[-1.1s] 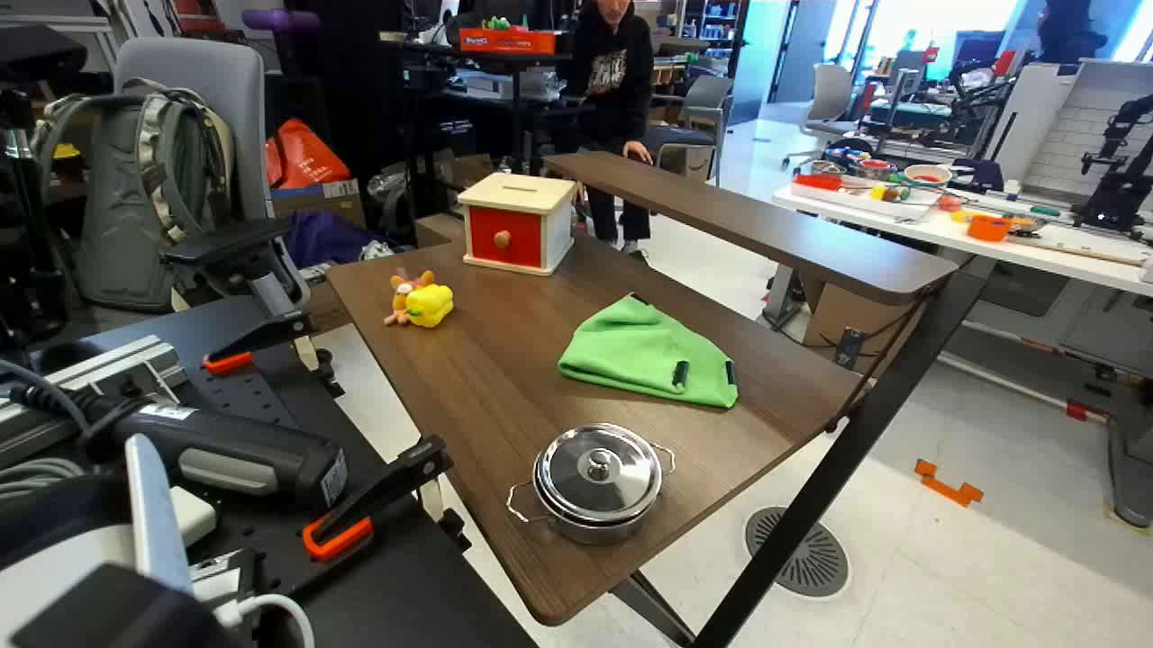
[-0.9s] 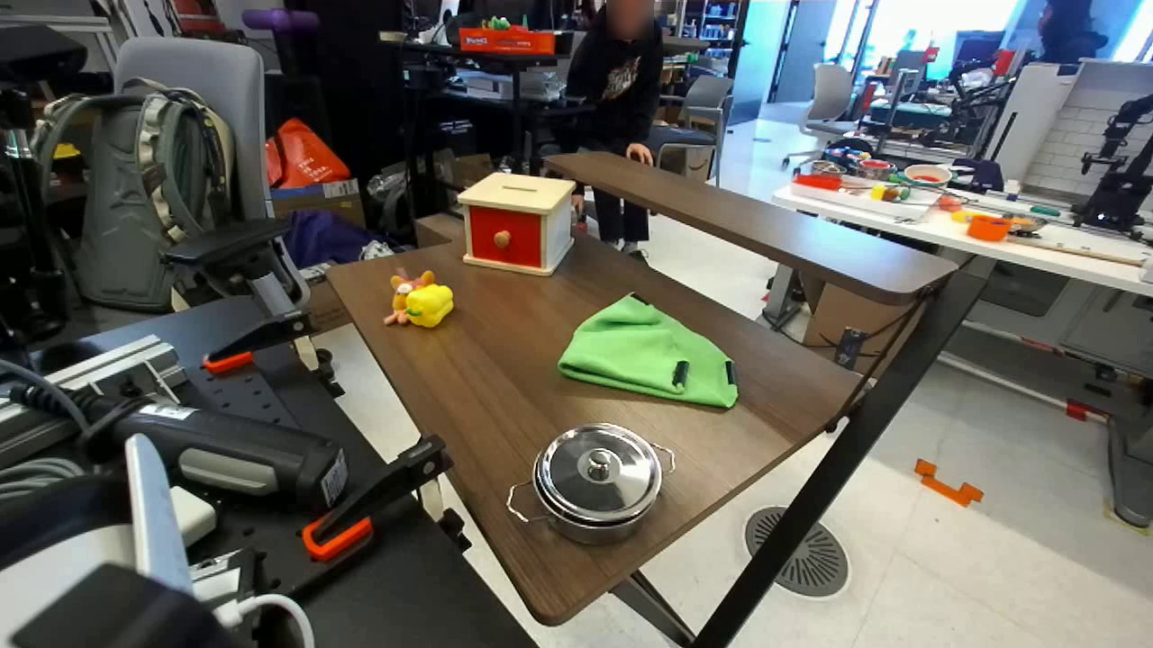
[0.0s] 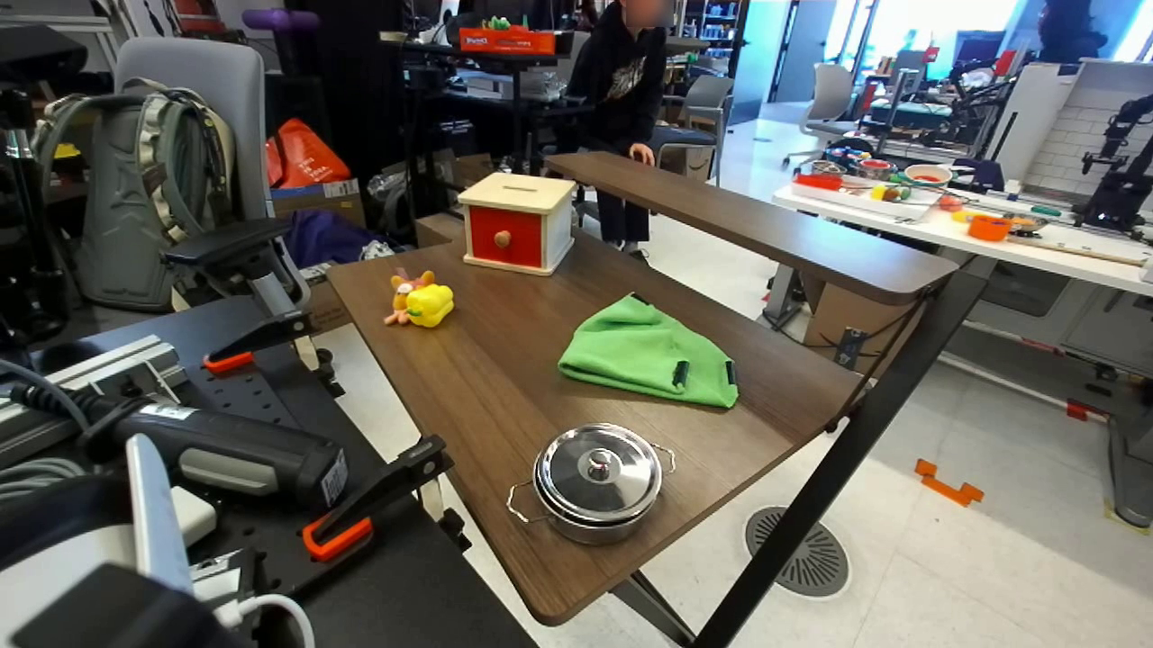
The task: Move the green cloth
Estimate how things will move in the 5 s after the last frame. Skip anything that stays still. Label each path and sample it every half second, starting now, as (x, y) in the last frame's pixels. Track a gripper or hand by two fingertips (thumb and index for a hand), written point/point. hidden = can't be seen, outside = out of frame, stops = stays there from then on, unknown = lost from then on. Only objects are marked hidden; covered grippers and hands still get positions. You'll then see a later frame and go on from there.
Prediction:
green cloth: (647, 355) (647, 355) (647, 355) (647, 355) (647, 355) (647, 355) (647, 355) (640, 357) (631, 360) (597, 363) (546, 357)
human hand: (629, 158)/(645, 164) (630, 158)/(647, 164) (649, 160)/(656, 167) (632, 137)/(640, 146) (616, 113)/(625, 124) outside (832, 158)/(823, 169) outside outside outside outside
gripper: outside (655, 80)/(601, 48) (685, 202)/(640, 165) (677, 287)/(640, 246) (684, 340)/(649, 295) (679, 349)/(644, 306) (674, 363)/(639, 321) (666, 370)/(631, 330) (656, 386)/(618, 347) (625, 399)/(587, 362) (574, 390)/(537, 356)

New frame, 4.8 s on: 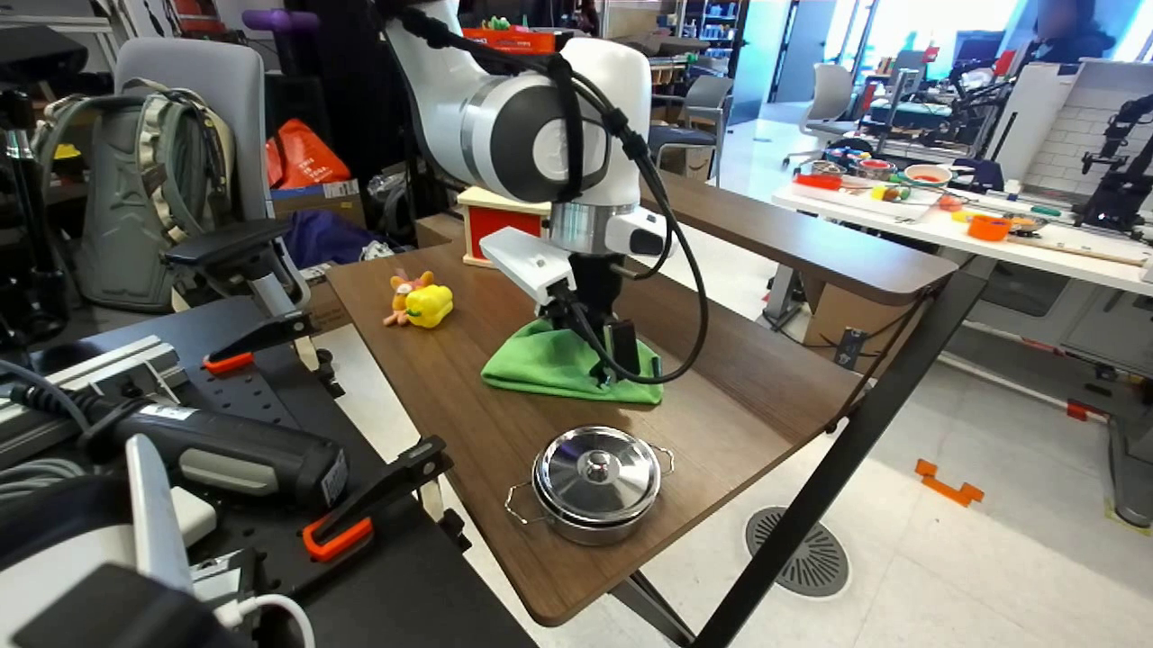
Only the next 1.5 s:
green cloth: (571, 362) (512, 351) (492, 353) (483, 354)
gripper: (599, 396)/(561, 361) (541, 382)/(505, 350) (522, 379)/(488, 347) (487, 303)/(453, 271)

